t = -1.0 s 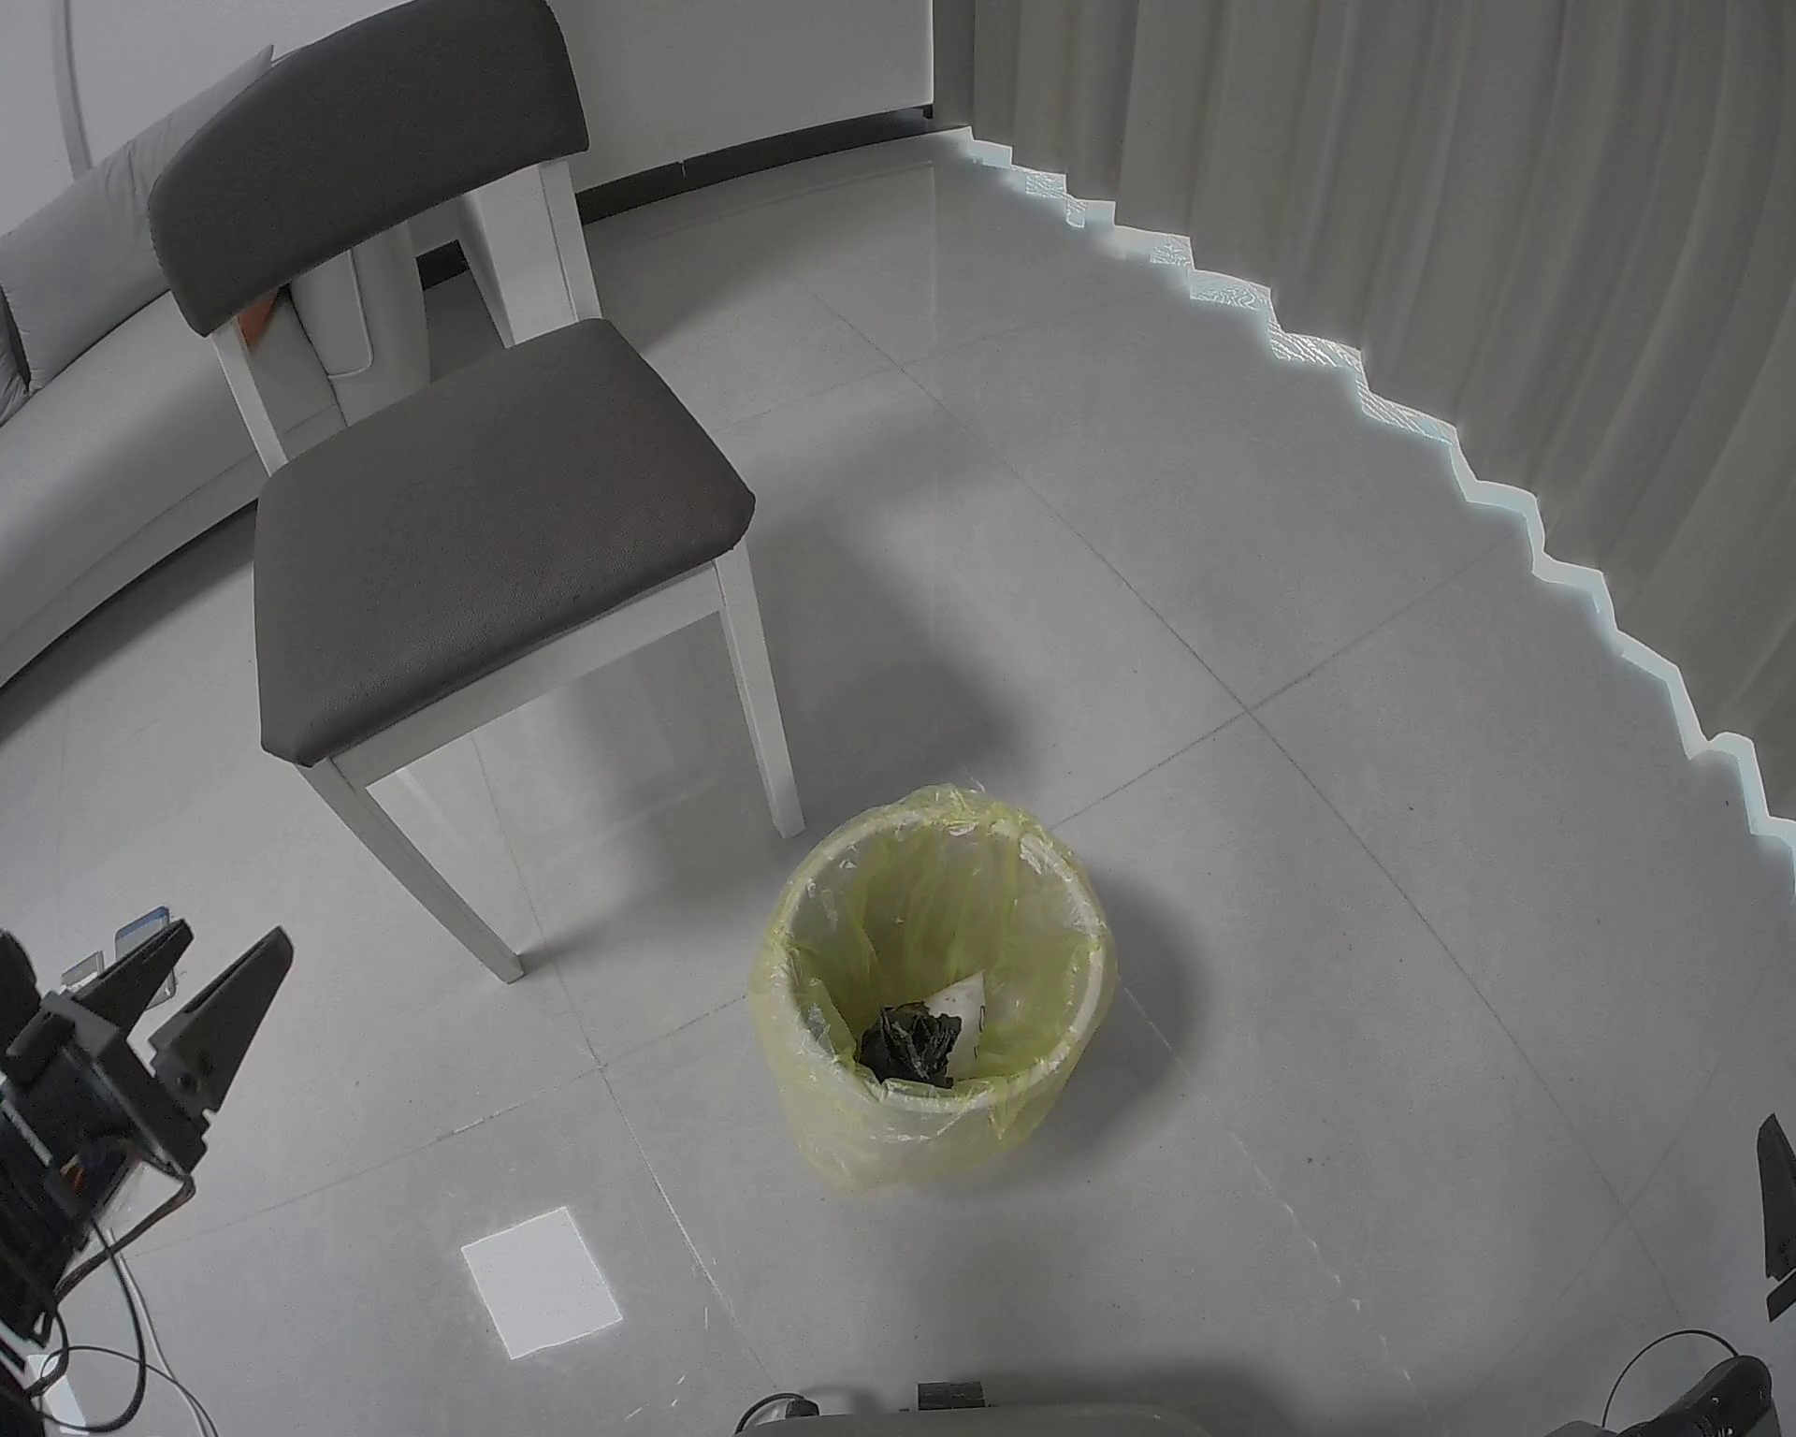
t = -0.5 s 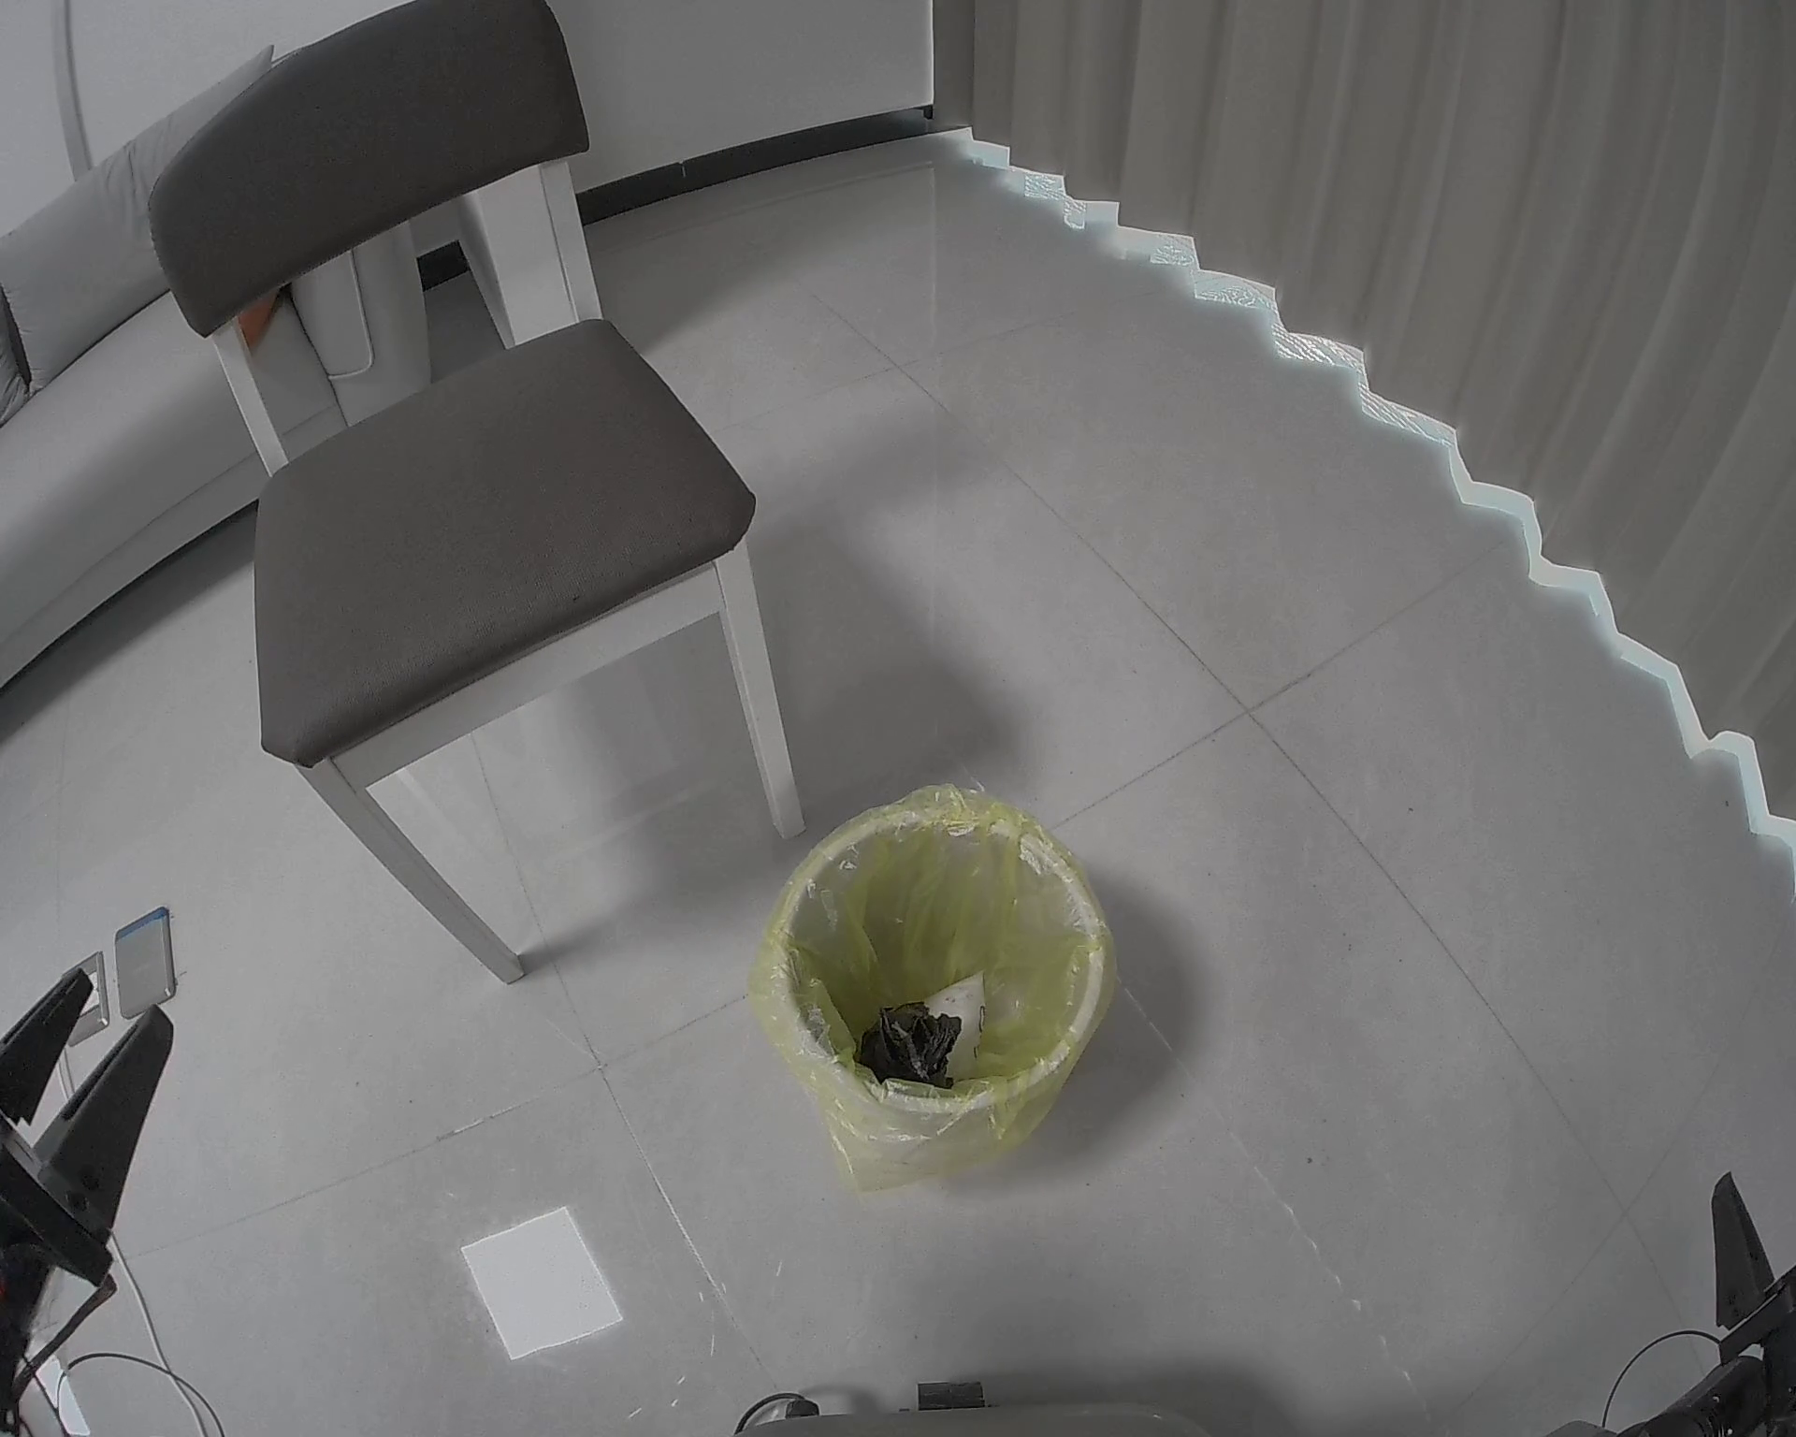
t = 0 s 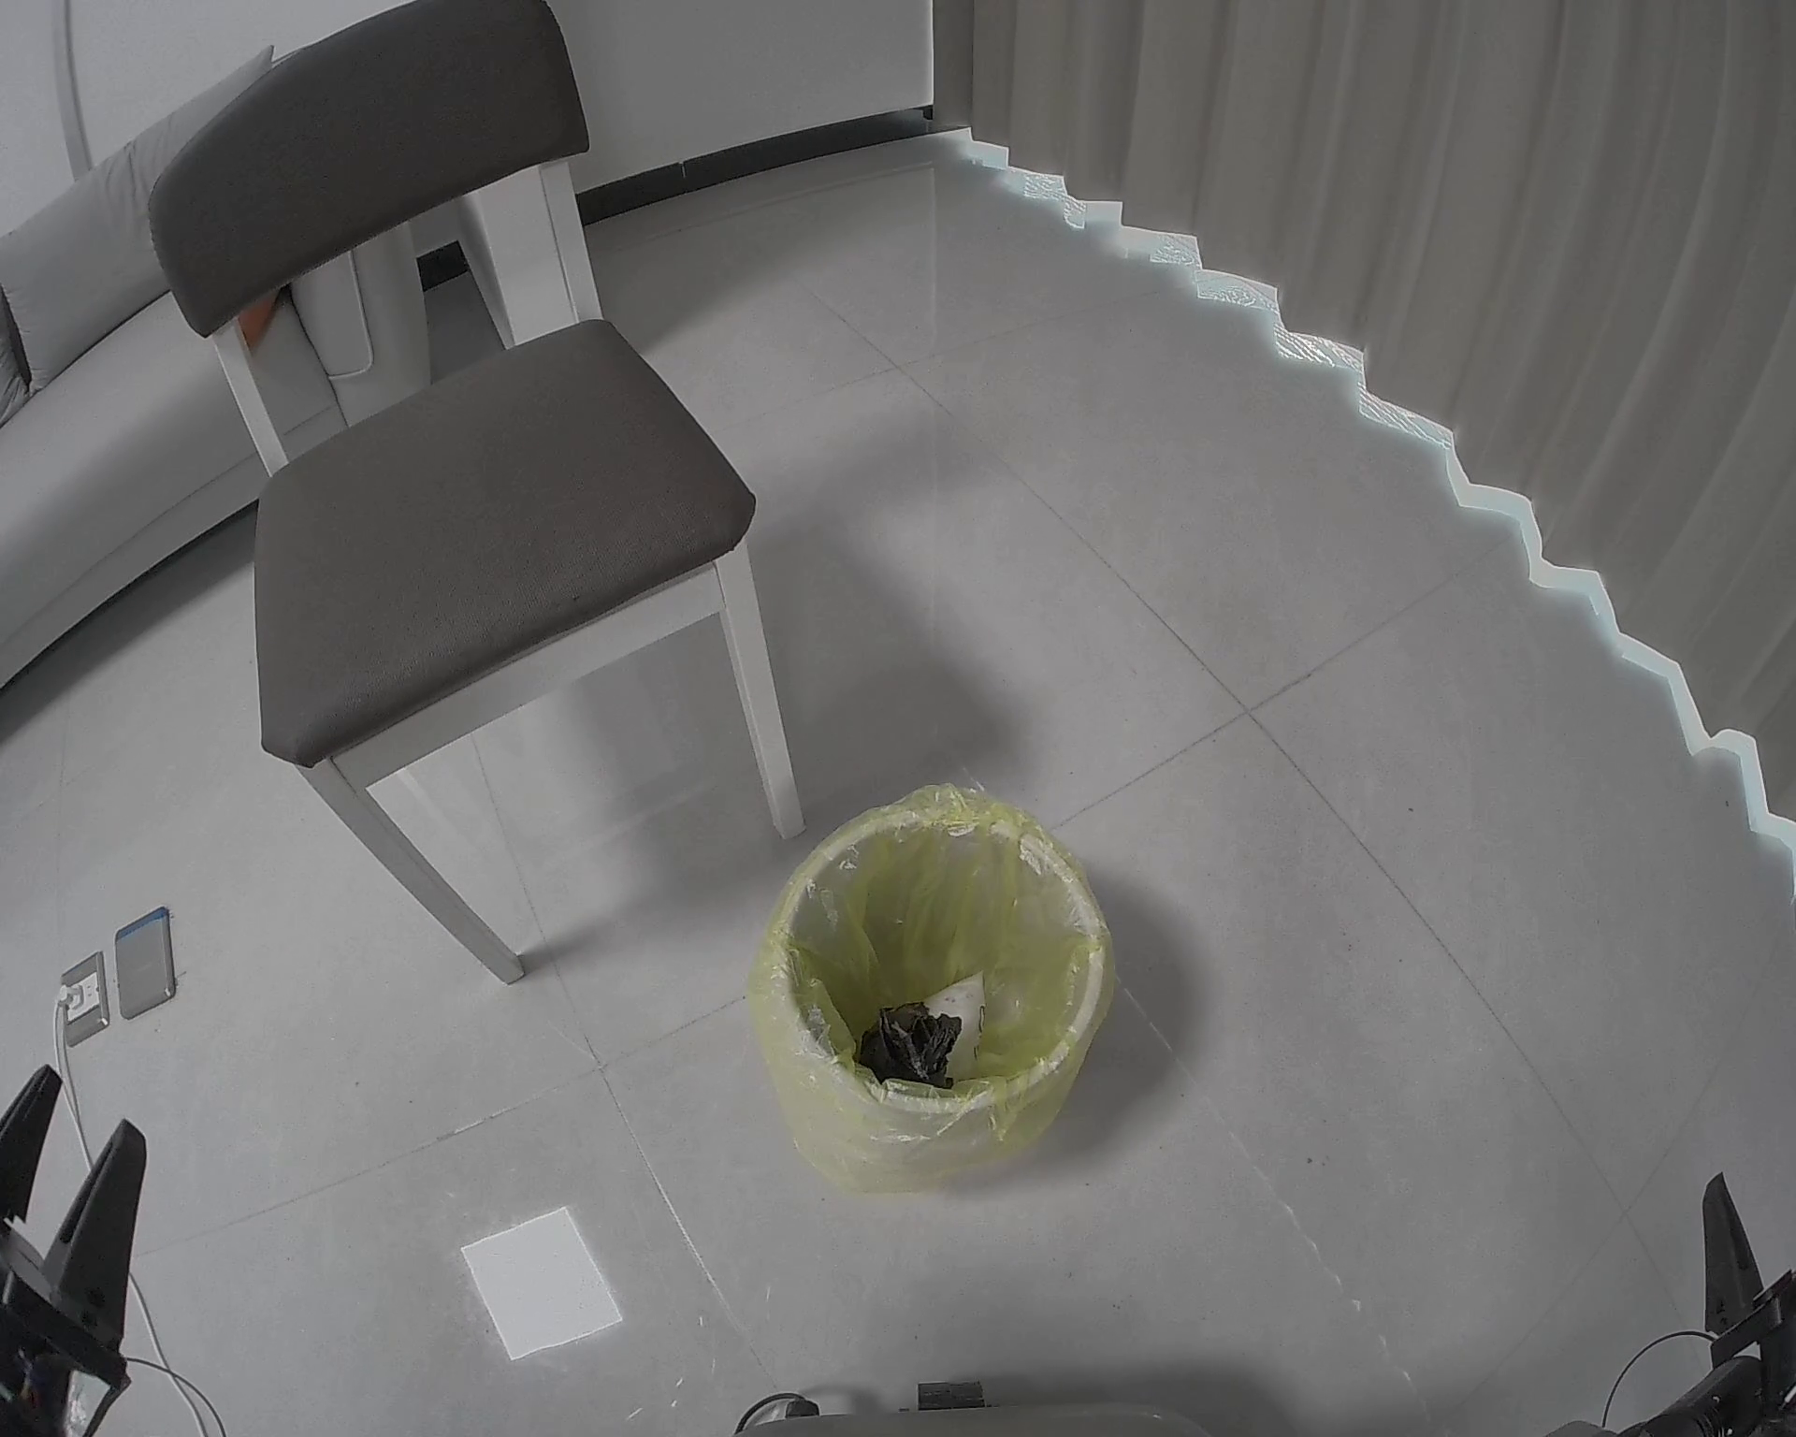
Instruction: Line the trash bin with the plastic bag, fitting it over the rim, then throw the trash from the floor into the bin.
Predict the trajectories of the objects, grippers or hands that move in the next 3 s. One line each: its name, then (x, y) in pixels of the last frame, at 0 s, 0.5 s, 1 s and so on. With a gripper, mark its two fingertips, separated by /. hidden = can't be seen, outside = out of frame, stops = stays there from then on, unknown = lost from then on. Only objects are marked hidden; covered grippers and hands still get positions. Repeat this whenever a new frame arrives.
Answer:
robot's left gripper: (65, 1081)/(150, 1143) (82, 1169)/(187, 1253) (78, 1191)/(187, 1258) (57, 1188)/(165, 1224) (89, 1202)/(216, 1266) (92, 1202)/(220, 1269) (97, 1203)/(229, 1275)
robot's right gripper: (1723, 1174)/outside (1708, 1189)/outside stops

